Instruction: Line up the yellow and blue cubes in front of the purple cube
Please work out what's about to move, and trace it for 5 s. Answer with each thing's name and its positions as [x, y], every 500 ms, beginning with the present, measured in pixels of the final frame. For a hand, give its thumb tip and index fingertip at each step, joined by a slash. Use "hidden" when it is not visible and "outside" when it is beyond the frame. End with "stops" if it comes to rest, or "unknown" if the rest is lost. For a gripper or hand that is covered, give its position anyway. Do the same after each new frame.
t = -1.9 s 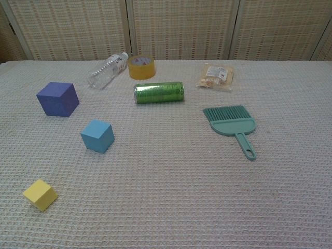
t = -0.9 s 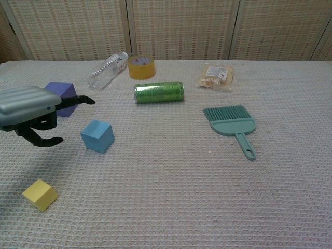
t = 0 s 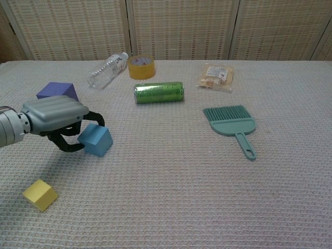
light blue cube: [95, 140] [76, 128] [50, 119] [44, 121] [49, 120] [46, 118] [47, 120] [47, 120] [47, 120] [47, 118] [50, 116]
robot hand: [84, 146]/[102, 128] [64, 135]/[82, 115] [39, 126]/[55, 107] [34, 127]/[47, 109] [39, 126]/[52, 108] [35, 125]/[49, 106] [35, 122]/[53, 103] [20, 142]/[46, 117] [19, 153]/[46, 125] [18, 153]/[42, 128] [22, 152]/[45, 129]

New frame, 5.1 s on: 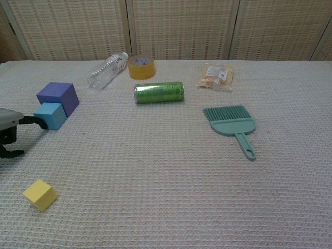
yellow cube: [40, 195] [40, 195] [40, 195] [40, 195] [40, 195] [40, 195] [40, 195] [40, 192] [35, 177] [34, 138] [47, 131]
robot hand: [23, 151]/[46, 129] [27, 150]/[48, 129] [19, 149]/[40, 129] [0, 156]/[20, 134] [0, 197]/[32, 167] [6, 209]/[44, 177] [17, 208]/[48, 182] [25, 203]/[48, 184] [24, 185]/[42, 169] [26, 145]/[38, 129] [40, 137]/[50, 123]

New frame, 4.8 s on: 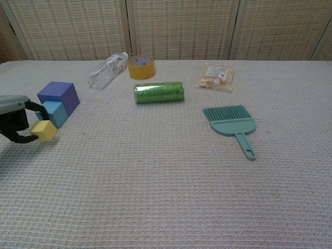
yellow cube: [44, 131] [50, 132] [44, 134] [39, 134] [37, 134] [38, 134] [36, 136] [37, 135] [38, 134] [38, 134] [39, 132]
robot hand: [37, 137]/[47, 122] [44, 138]/[53, 124] [38, 140]/[48, 126] [33, 140]/[43, 125] [31, 139]/[41, 125] [29, 139]/[41, 125] [19, 139]/[32, 126] [11, 146]/[29, 127] [11, 159]/[33, 137] [15, 166]/[37, 142] [17, 165]/[41, 140]

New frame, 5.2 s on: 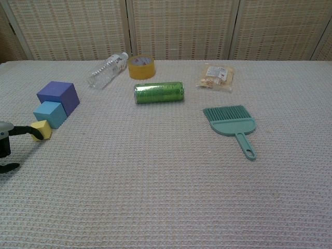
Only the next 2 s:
robot hand: [19, 165]/[42, 139] [19, 162]/[40, 136] [18, 159]/[38, 136] [17, 159]/[36, 137] [9, 158]/[28, 139]

